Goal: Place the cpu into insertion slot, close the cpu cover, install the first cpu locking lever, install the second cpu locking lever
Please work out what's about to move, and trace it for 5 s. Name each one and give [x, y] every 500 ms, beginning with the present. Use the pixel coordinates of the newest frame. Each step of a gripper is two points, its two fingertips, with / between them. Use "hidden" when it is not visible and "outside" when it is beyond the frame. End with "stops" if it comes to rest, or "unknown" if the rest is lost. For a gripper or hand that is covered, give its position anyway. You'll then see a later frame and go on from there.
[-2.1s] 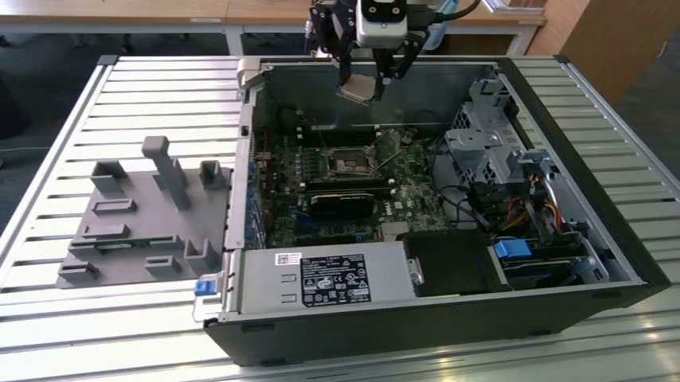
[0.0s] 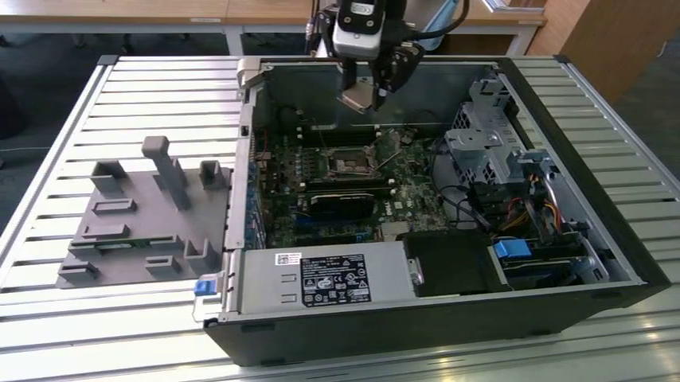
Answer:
silver square CPU: [360, 97] [360, 99] [361, 101] [361, 103] [361, 105] [361, 108] [361, 109] [361, 112] [361, 114] stops
gripper: [379, 129]/[352, 114] [378, 132]/[354, 115] [378, 133]/[355, 116] [378, 136]/[356, 118] [377, 139]/[358, 120] [377, 142]/[360, 122] [376, 144]/[361, 123] [375, 146]/[362, 124] [375, 148]/[362, 126] stops

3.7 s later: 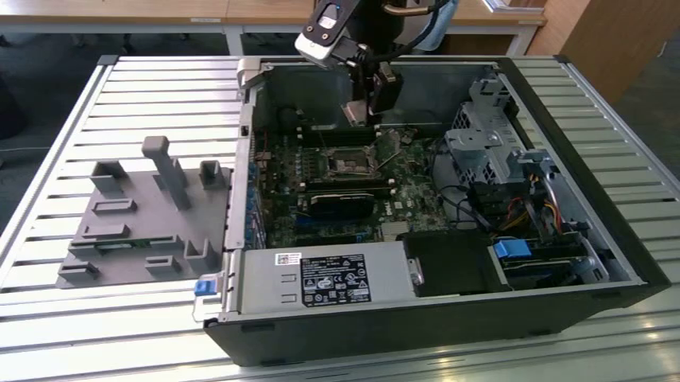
silver square CPU: [361, 112] [361, 114] [361, 117] [361, 120] [360, 123] [358, 126] [358, 128] [357, 130] [356, 132] stops
gripper: [375, 147]/[362, 125] [375, 149]/[363, 128] [375, 151]/[363, 130] [375, 153]/[362, 132] [374, 157]/[362, 135] [373, 160]/[363, 138] [372, 163]/[364, 141] [371, 164]/[364, 142] [371, 166]/[364, 144] stops

